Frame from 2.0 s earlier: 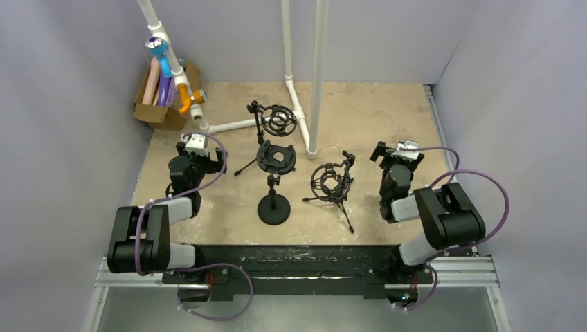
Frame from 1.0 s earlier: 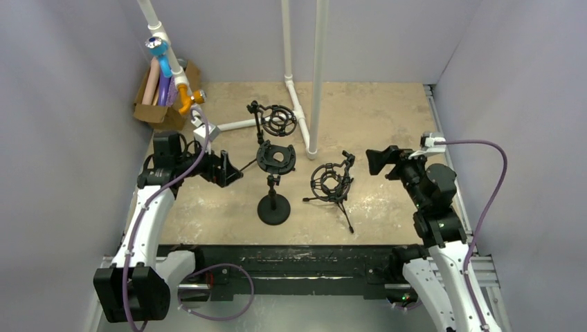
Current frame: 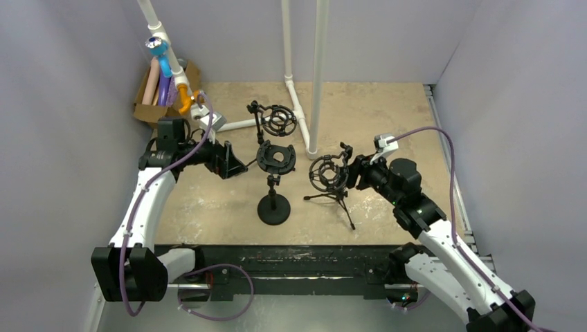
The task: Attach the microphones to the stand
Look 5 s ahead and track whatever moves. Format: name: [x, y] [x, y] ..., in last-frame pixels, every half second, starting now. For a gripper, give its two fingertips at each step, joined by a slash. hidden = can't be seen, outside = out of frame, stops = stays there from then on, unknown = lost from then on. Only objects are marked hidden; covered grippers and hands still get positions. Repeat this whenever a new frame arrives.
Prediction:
black tripod microphone stand: [333, 181] [340, 157] [342, 131] [349, 113] stops
black tripod microphone stand: [267, 134] [267, 134] [267, 134] [267, 134] [267, 134] [267, 133] [266, 127] [258, 108] [241, 112] stops
black round-base microphone stand: [274, 183] [274, 183] [274, 183] [274, 183] [274, 183] [274, 183] [274, 183] [274, 183] [274, 183] [276, 180] [279, 157]
robot's left gripper: [233, 156]/[247, 168] [231, 152]/[245, 166] [230, 156]/[244, 170] [231, 152]/[246, 166] [245, 137]/[261, 152] [251, 126]/[267, 141] [259, 124]/[265, 129] [252, 110]/[257, 115] [233, 113]/[245, 122] [227, 127]/[247, 141] [215, 144]/[234, 162]
robot's right gripper: [338, 168]/[349, 165] [349, 154]/[351, 153] [354, 126]/[356, 125] [366, 107]/[368, 107] [362, 110]/[368, 111] [359, 115]/[381, 118] [325, 143]/[345, 139] [287, 190]/[306, 177] [267, 195]/[285, 181] [267, 188]/[276, 181] [276, 166]/[281, 162]

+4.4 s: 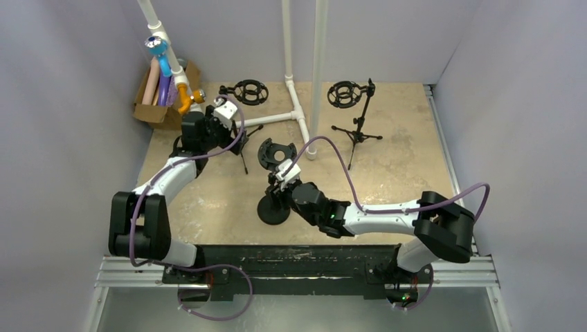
black round-base microphone stand: [275, 183] [279, 160] [283, 138] [285, 132] stops
robot's left gripper: [228, 124]/[248, 138] [218, 141]/[236, 159] [188, 154]/[211, 169] [141, 124]/[168, 135] [139, 108]/[162, 114] [157, 109]/[180, 116] [163, 111]/[187, 110] [150, 114]/[171, 111] [152, 114]/[169, 114] [149, 112]/[157, 113] [154, 127]/[162, 129]
robot's right gripper: [266, 191]/[279, 181] [273, 172]/[278, 168] [273, 143]/[278, 140] [272, 143]/[291, 134] [265, 184]/[284, 172] [270, 190]/[289, 178] [268, 197]/[285, 184] [264, 199]/[281, 186] [264, 203]/[281, 189] [264, 207]/[280, 193] [263, 208]/[279, 194]

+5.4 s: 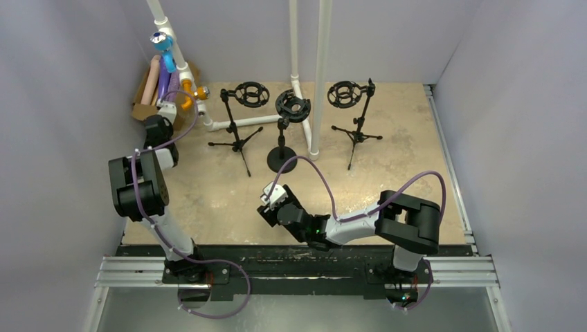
cardboard box: [164, 94] [164, 94] [164, 94] [163, 94] [161, 93] [160, 93] [160, 93] [160, 98] [162, 123] [167, 147] [177, 174]
purple microphone: [162, 85] [162, 85] [162, 85] [162, 85] [160, 84] [160, 83] [160, 83] [160, 88] [161, 110] [166, 135] [174, 163]
glittery lilac microphone: [173, 86] [173, 86] [173, 86] [173, 85] [171, 85] [171, 85] [171, 85] [171, 89] [173, 110] [178, 135] [188, 162]
pink microphone: [150, 82] [150, 82] [150, 81] [150, 81] [149, 80] [149, 80] [149, 80] [148, 85] [148, 110] [151, 135] [160, 164]
robot's left gripper: [152, 134]/[152, 134] [149, 134]/[158, 135] [151, 122]/[167, 125] [146, 111]/[156, 114] [142, 108]/[151, 110] [149, 116]/[158, 120] [149, 114]/[158, 118] [153, 119]/[153, 119] [160, 150]/[160, 150] [165, 183]/[165, 183] [183, 208]/[183, 208]
robot's right gripper: [264, 207]/[277, 194] [262, 209]/[275, 196] [259, 213]/[274, 197] [256, 212]/[270, 196] [253, 214]/[267, 197] [245, 207]/[260, 191] [246, 207]/[260, 192] [246, 209]/[258, 196] [248, 216]/[259, 202] [246, 211]/[258, 196] [243, 187]/[257, 174]

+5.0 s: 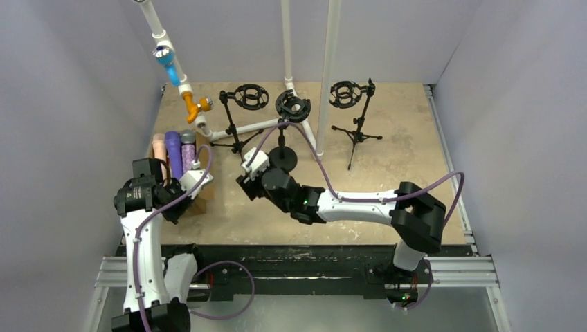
cardboard box: [178, 176] [180, 180] [183, 184] [185, 188] [185, 188] [184, 188] [182, 188] [179, 188] [180, 188] [191, 193] [212, 200]
purple microphone: [175, 165] [177, 168] [179, 171] [182, 174] [182, 174] [182, 174] [181, 174] [180, 174] [180, 174] [187, 182] [208, 190]
glittery lilac microphone: [189, 164] [191, 167] [193, 170] [195, 173] [195, 173] [195, 173] [194, 174] [192, 174] [192, 174] [199, 176] [222, 184]
pink microphone: [160, 167] [162, 170] [164, 172] [166, 175] [166, 175] [166, 175] [165, 175] [162, 174] [164, 174] [174, 188] [197, 198]
robot's left gripper: [185, 213]/[185, 213] [189, 205]/[198, 219] [187, 196]/[196, 209] [184, 195]/[193, 208] [172, 180]/[185, 190] [152, 176]/[166, 181] [153, 181]/[165, 184] [153, 190]/[158, 192] [161, 200]/[161, 200] [173, 201]/[178, 202] [175, 193]/[190, 198]
robot's right gripper: [242, 179]/[256, 167] [206, 126]/[217, 117] [192, 124]/[193, 123] [190, 113]/[190, 113] [203, 127]/[219, 116] [192, 187]/[207, 170] [200, 193]/[213, 180] [202, 182]/[218, 169] [192, 186]/[207, 174] [211, 182]/[211, 182] [238, 188]/[238, 188]

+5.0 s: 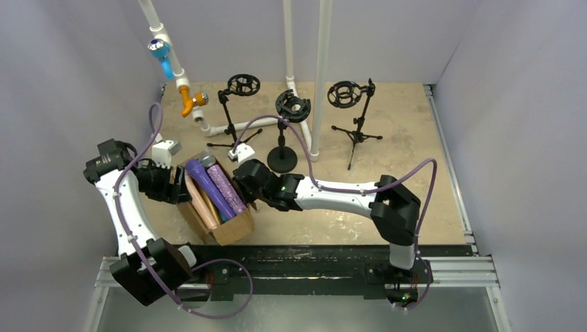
purple microphone: [210, 191] [216, 195] [218, 196] [222, 195] [223, 195] [221, 194] [251, 183] [268, 182] [267, 190] [266, 198] [266, 199]
glittery lilac microphone: [225, 184] [229, 190] [232, 191] [235, 191] [236, 191] [236, 191] [231, 190] stops
robot's left gripper: [177, 194]/[192, 199] [186, 198]/[191, 199] [193, 198]/[193, 198] [196, 192]/[196, 192] [196, 192]/[196, 192] [197, 191]/[197, 191] [188, 184]/[188, 184] [189, 181]/[189, 181] [193, 181]/[193, 181] stops
robot's right gripper: [239, 189]/[239, 189] [243, 198]/[246, 196] [217, 185]/[227, 177] [210, 197]/[219, 189] [217, 194]/[227, 186] [215, 196]/[223, 190] [232, 177]/[240, 171] [278, 201]/[286, 198] [263, 198]/[270, 197] [269, 182]/[275, 181] [281, 177]/[281, 177]

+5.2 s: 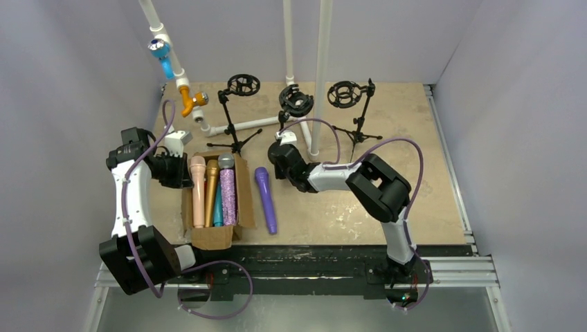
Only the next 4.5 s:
glittery lilac microphone: [227, 190] [227, 190] [227, 190] [227, 190] [227, 190] [228, 188] [227, 188] [241, 175] [277, 177] [286, 195]
robot's right gripper: [278, 166]/[278, 166] [278, 159]/[280, 158] [247, 161]/[257, 158] [217, 188]/[228, 182] [219, 187]/[232, 180] [223, 190]/[236, 182] [220, 188]/[232, 182] [224, 169]/[235, 164] [281, 177]/[290, 175] [282, 193]/[291, 192]

